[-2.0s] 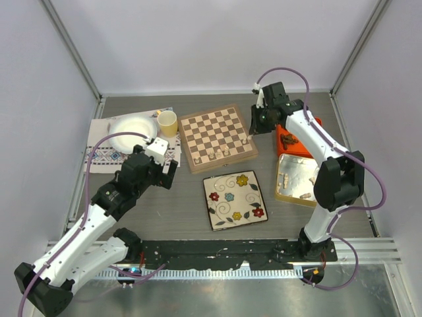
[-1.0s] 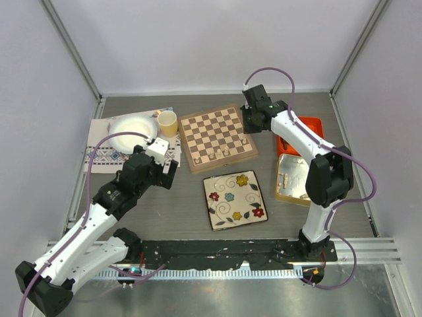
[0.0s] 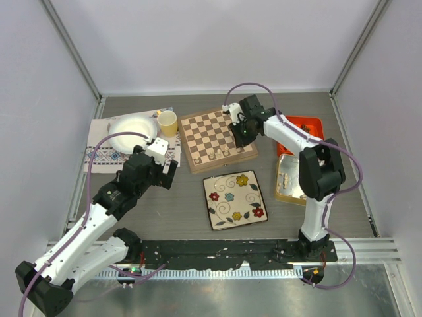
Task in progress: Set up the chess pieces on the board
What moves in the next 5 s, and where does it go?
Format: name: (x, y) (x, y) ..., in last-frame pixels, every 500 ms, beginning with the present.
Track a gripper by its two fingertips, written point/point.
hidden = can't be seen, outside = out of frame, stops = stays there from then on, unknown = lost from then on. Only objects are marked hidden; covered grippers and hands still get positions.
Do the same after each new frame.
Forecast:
robot's left gripper: (149, 161)/(172, 171) (149, 161)/(172, 171) (149, 161)/(172, 171) (149, 161)/(172, 171) (149, 161)/(172, 171) (149, 161)/(172, 171) (149, 161)/(172, 171) (149, 161)/(172, 171) (149, 161)/(172, 171) (149, 161)/(172, 171) (157, 155)/(180, 162)
robot's right gripper: (237, 146)/(239, 145) (233, 147)/(235, 146) (232, 148)/(234, 147) (233, 147)/(235, 145) (233, 147)/(235, 146) (232, 148)/(235, 146) (232, 148)/(235, 146) (232, 148)/(234, 146) (232, 150)/(236, 148) (236, 140)/(240, 137) (279, 124)/(301, 111)

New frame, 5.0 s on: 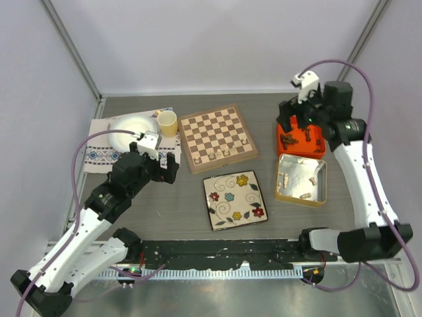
light wooden chess piece: (286, 180) (286, 180) (286, 182) (287, 181) (291, 178) (293, 176) (293, 175) (292, 175) (293, 176) (294, 170) (291, 168)
robot's left gripper: (155, 156)/(179, 164) (163, 158)/(183, 163) (169, 166)/(189, 168) (171, 165)/(191, 167) (170, 165)/(190, 167) (172, 166)/(191, 169) (172, 169)/(191, 171) (171, 169)/(191, 172) (173, 171)/(192, 173) (207, 175)/(222, 178) (270, 174)/(285, 176)
robot's right gripper: (276, 121)/(297, 108) (292, 169)/(306, 161) (286, 177)/(294, 176) (284, 182)/(291, 181) (290, 180)/(294, 179) (293, 176)/(297, 174) (290, 175)/(298, 172) (286, 169)/(293, 167) (287, 171)/(290, 170) (292, 162)/(295, 161) (286, 160)/(290, 161)

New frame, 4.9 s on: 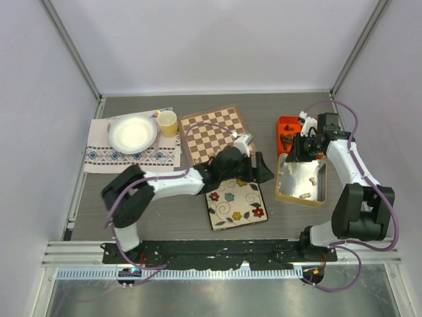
light wooden chess piece: (291, 168) hidden (299, 158) hidden hidden hidden hidden hidden hidden hidden (256, 157)
robot's left gripper: (259, 173)/(274, 175) (285, 171)/(296, 172) (290, 174)/(293, 174) (285, 178)/(298, 180) (280, 161)/(295, 162) (284, 160)/(289, 160) (275, 161)/(279, 163) (253, 159)/(256, 162) (257, 164)/(259, 167) (257, 165)/(259, 169) (248, 157)/(259, 173)
robot's right gripper: (287, 161)/(290, 161) (287, 160)/(290, 161) (291, 159)/(295, 160) (295, 151)/(298, 151) (285, 153)/(288, 154) (283, 153)/(285, 154) (276, 156)/(278, 156) (266, 167)/(269, 167) (260, 163)/(264, 162) (259, 164)/(259, 164) (259, 159)/(259, 159)

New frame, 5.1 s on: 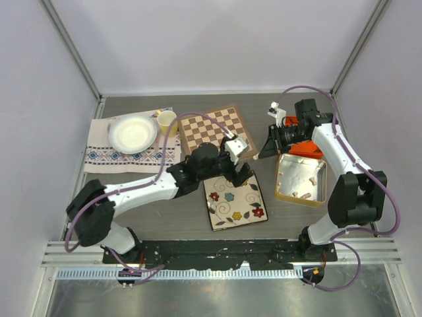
light wooden chess piece: (256, 157) (257, 149) hidden hidden hidden (243, 149) stops
robot's left gripper: (240, 155)/(253, 172) (166, 139)/(189, 149) (135, 160)/(160, 163) (133, 159)/(159, 163) (134, 159)/(159, 163) (134, 159)/(159, 163) (135, 159)/(160, 163) (135, 159)/(160, 163) (135, 159)/(160, 163) (135, 159)/(160, 163) (145, 159)/(169, 163)
robot's right gripper: (260, 156)/(260, 156) (260, 149)/(261, 149) (251, 147)/(252, 147) (253, 144)/(253, 143) (247, 146)/(247, 145) (244, 147)/(244, 146) (242, 147)/(243, 147) (241, 149)/(242, 148) (240, 151)/(243, 146) (240, 148)/(246, 141) (268, 141)/(277, 133)

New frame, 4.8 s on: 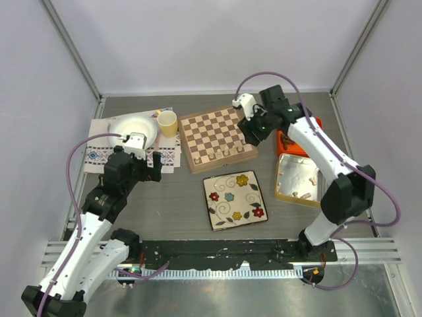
light wooden pawn: (280, 186) (280, 186) (280, 186) hidden hidden (282, 181) (279, 167) (264, 148) (240, 136) (239, 140) (237, 142)
robot's left gripper: (136, 159)/(161, 163) (164, 161)/(182, 162) (170, 160)/(186, 161) (169, 161)/(186, 162) (168, 161)/(185, 162) (165, 164)/(183, 166) (155, 162)/(177, 169) (153, 162)/(174, 170) (149, 162)/(172, 169) stops
robot's right gripper: (248, 141)/(256, 131) (286, 163)/(296, 156) (286, 184)/(290, 177) (279, 186)/(282, 179) (276, 183)/(277, 181) (282, 180)/(283, 179) (287, 159)/(288, 159) (260, 142)/(260, 141) (240, 135)/(241, 134) (238, 137)/(239, 136) (235, 138)/(236, 138)

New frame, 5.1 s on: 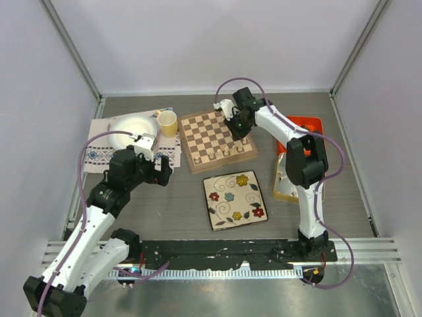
robot's left gripper: (149, 162)/(172, 169) (149, 162)/(172, 169) (149, 162)/(172, 169) (149, 162)/(172, 169) (149, 162)/(172, 169) (151, 162)/(173, 168) (169, 161)/(187, 163) (172, 162)/(189, 164) stops
robot's right gripper: (235, 139)/(236, 139) (236, 140)/(237, 139) (236, 142)/(237, 140) (235, 143)/(237, 140) (233, 138)/(236, 134) (243, 135)/(247, 129) (289, 160)/(294, 156) (293, 187)/(292, 179) (285, 186)/(283, 178) (283, 181)/(279, 173) (283, 182)/(281, 179)

